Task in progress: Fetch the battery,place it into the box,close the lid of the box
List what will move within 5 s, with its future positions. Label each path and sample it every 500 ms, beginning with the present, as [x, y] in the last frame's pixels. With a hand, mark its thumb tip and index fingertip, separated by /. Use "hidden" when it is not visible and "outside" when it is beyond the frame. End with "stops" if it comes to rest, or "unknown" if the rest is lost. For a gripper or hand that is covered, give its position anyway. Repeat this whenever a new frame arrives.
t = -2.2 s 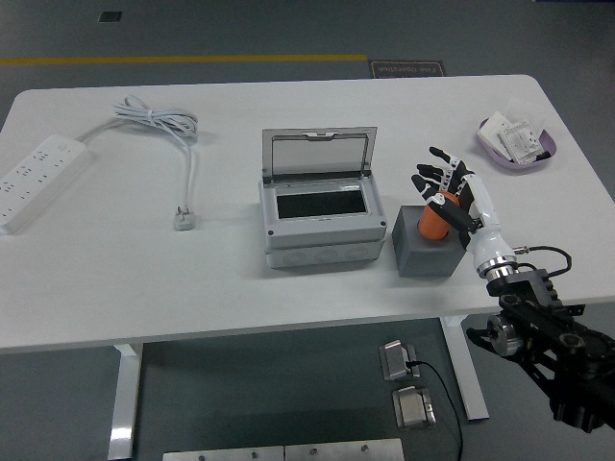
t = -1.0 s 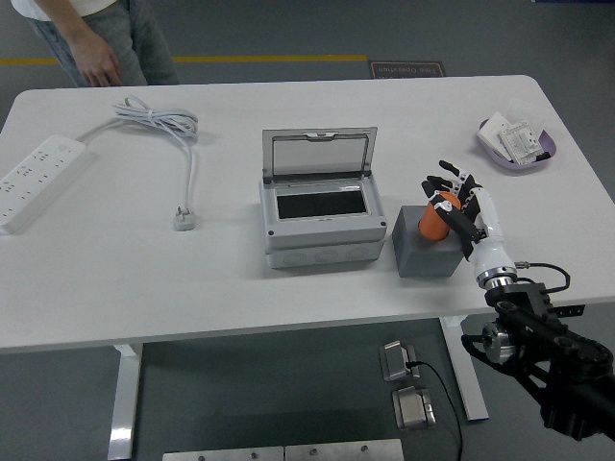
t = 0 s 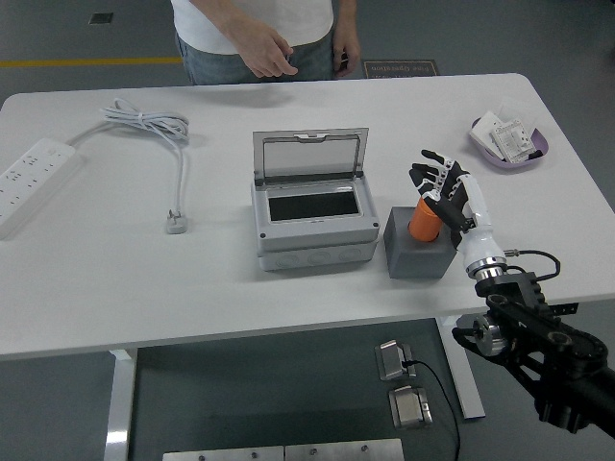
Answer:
orange cylindrical battery: [428, 217] [428, 217] [428, 217] [428, 217] [428, 217] [428, 216] [428, 216] [428, 216] [426, 214] [419, 197] [385, 173]
white and black robot hand: [423, 194]/[422, 152] [419, 191]/[415, 145] [416, 197]/[412, 153] [411, 206]/[412, 161] [407, 211]/[410, 165] [409, 211]/[409, 171] [409, 213]/[406, 179] [409, 213]/[404, 188] [407, 209]/[402, 186] [397, 192]/[392, 167] [359, 178]/[351, 154]
human hand on the left: [292, 51]/[297, 72] [294, 78]/[293, 98] [274, 120]/[280, 136] [247, 158]/[262, 169] [247, 155]/[261, 170] [247, 155]/[260, 170] [247, 154]/[260, 170] [248, 152]/[261, 170] [250, 149]/[261, 170] stops
human hand on the right: [336, 70]/[338, 77] [377, 72]/[386, 77] [349, 87]/[356, 101] [307, 124]/[317, 155] [310, 124]/[321, 167] [311, 121]/[322, 168] stops

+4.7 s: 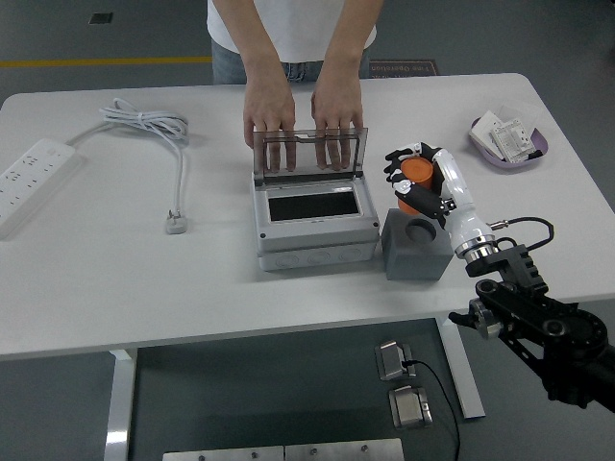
orange cylindrical battery: [415, 185] [364, 164] [339, 181] [335, 188] [332, 191] [328, 192] hidden hidden hidden hidden hidden
white and black robot hand: [392, 182]/[386, 158] [336, 176]/[327, 152] [315, 198]/[307, 175] [310, 203]/[302, 182] [306, 204]/[298, 186] [298, 200]/[292, 182] [287, 206]/[284, 178] [280, 188]/[278, 155] [284, 149]/[287, 117] [298, 146]/[305, 118] [295, 175]/[296, 142]

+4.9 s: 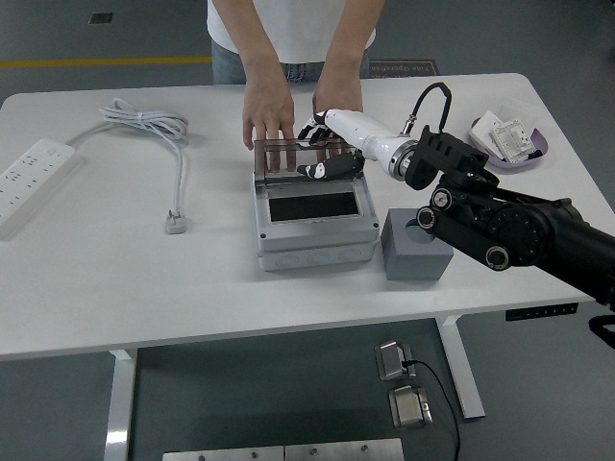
transparent hinged box lid: [310, 159] [310, 170] [311, 183] [311, 199] stops
white and black robot hand: [297, 170]/[298, 138] [288, 193]/[287, 159] [282, 214]/[279, 178] [287, 226]/[284, 189] [299, 226]/[298, 189] [328, 230]/[332, 191] [346, 241]/[351, 203] [345, 251]/[351, 214] [343, 253]/[348, 217] [339, 245]/[345, 210] [339, 239]/[346, 203]
human hand on the left: [251, 149]/[261, 170] [247, 152]/[262, 168] [230, 131]/[242, 144] [145, 31]/[133, 43] outside outside outside outside outside outside outside
human hand on the right: [314, 118]/[323, 168] [340, 129]/[334, 162] [359, 138]/[343, 157] [352, 134]/[345, 157] outside outside outside outside outside outside outside

